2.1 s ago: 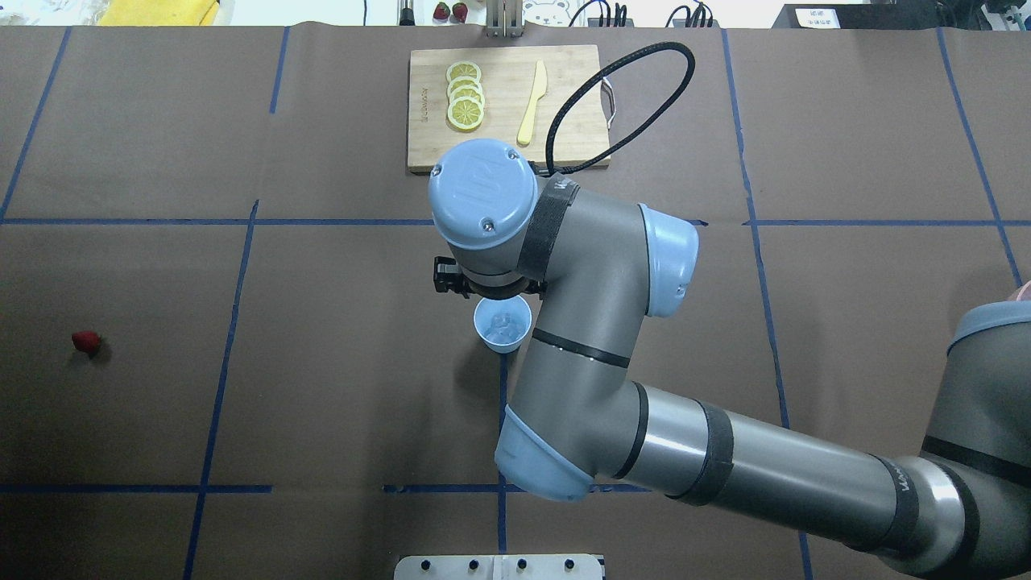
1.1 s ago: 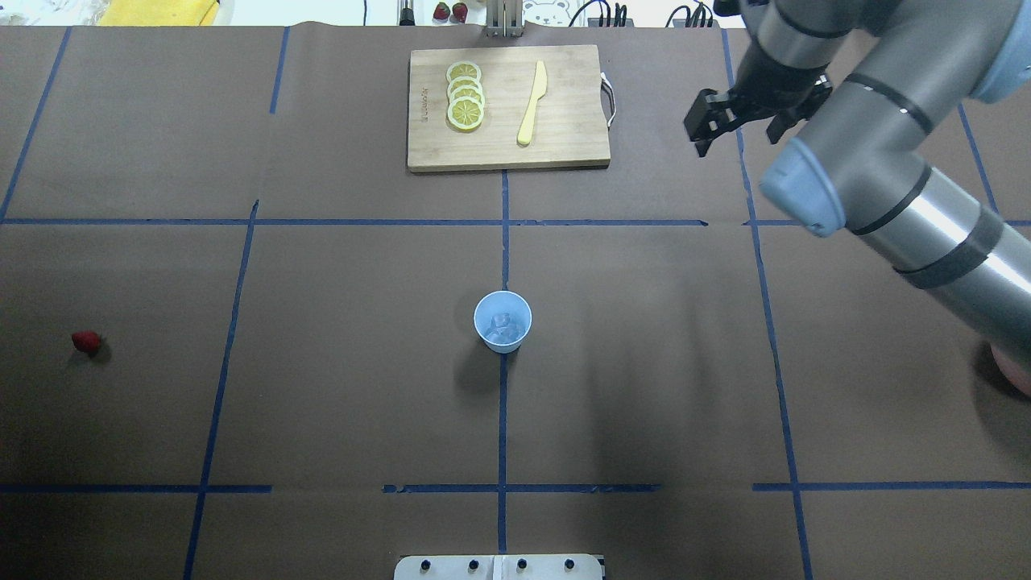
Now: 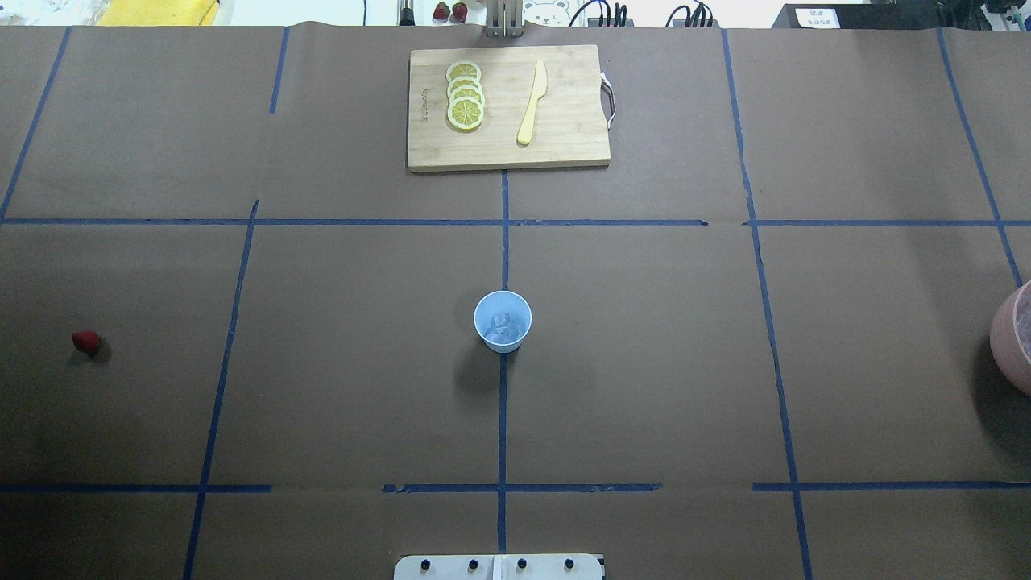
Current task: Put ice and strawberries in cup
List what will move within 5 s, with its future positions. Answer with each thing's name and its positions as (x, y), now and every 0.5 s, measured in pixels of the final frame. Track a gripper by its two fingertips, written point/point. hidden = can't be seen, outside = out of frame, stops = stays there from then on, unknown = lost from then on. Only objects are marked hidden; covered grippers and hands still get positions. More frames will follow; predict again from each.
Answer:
left gripper: outside outside outside outside outside outside outside outside (63, 294)/(18, 286) (103, 324)/(54, 318) (114, 337)/(65, 332)

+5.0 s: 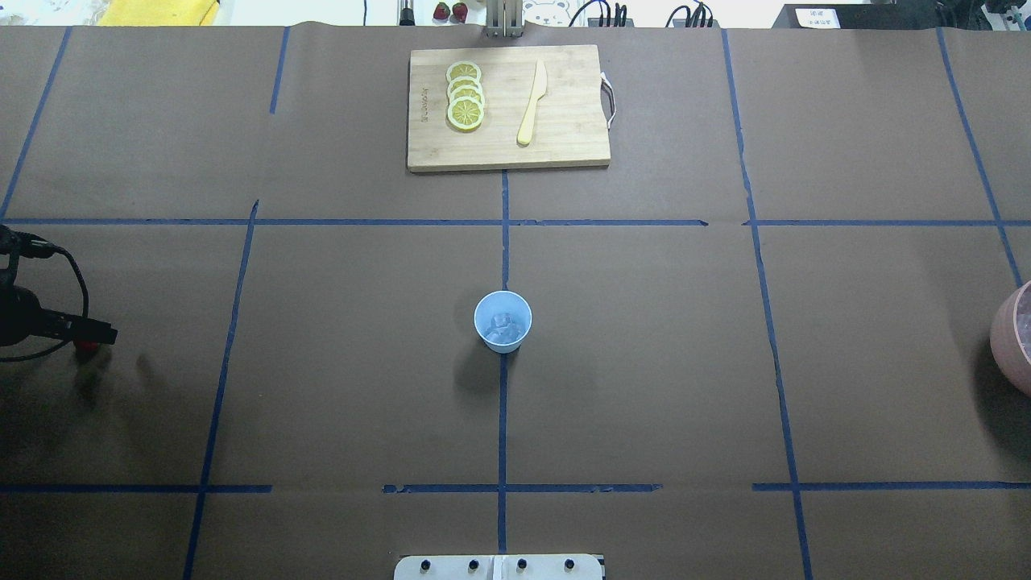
red strawberry: (87, 342) (87, 342) (88, 340) (91, 317) (133, 287) (258, 281) (373, 284) (468, 305) (502, 314) stops
left gripper: (114, 337)/(64, 332) (107, 341)/(71, 337) (103, 340)/(76, 336) (105, 318)/(79, 313) (148, 287)/(120, 280) (273, 280)/(246, 274) (388, 282)/(360, 278) (483, 301)/(455, 300) (518, 302)/(482, 303) (518, 293)/(470, 294) (392, 255)/(342, 247)

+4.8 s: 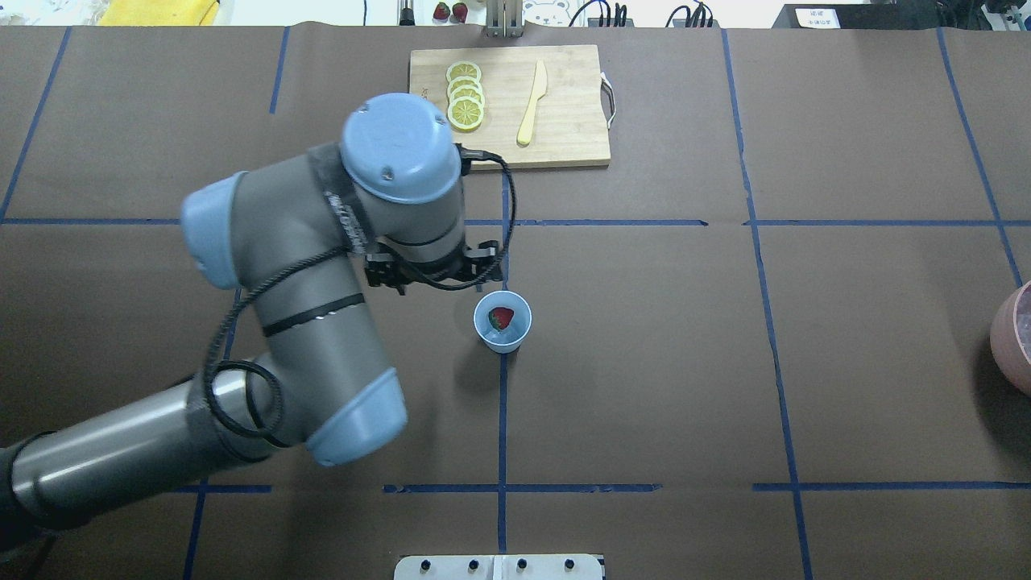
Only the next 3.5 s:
left gripper: (467, 279)/(414, 279) (261, 216)/(216, 198) (29, 161)/(0, 145) outside outside outside outside outside

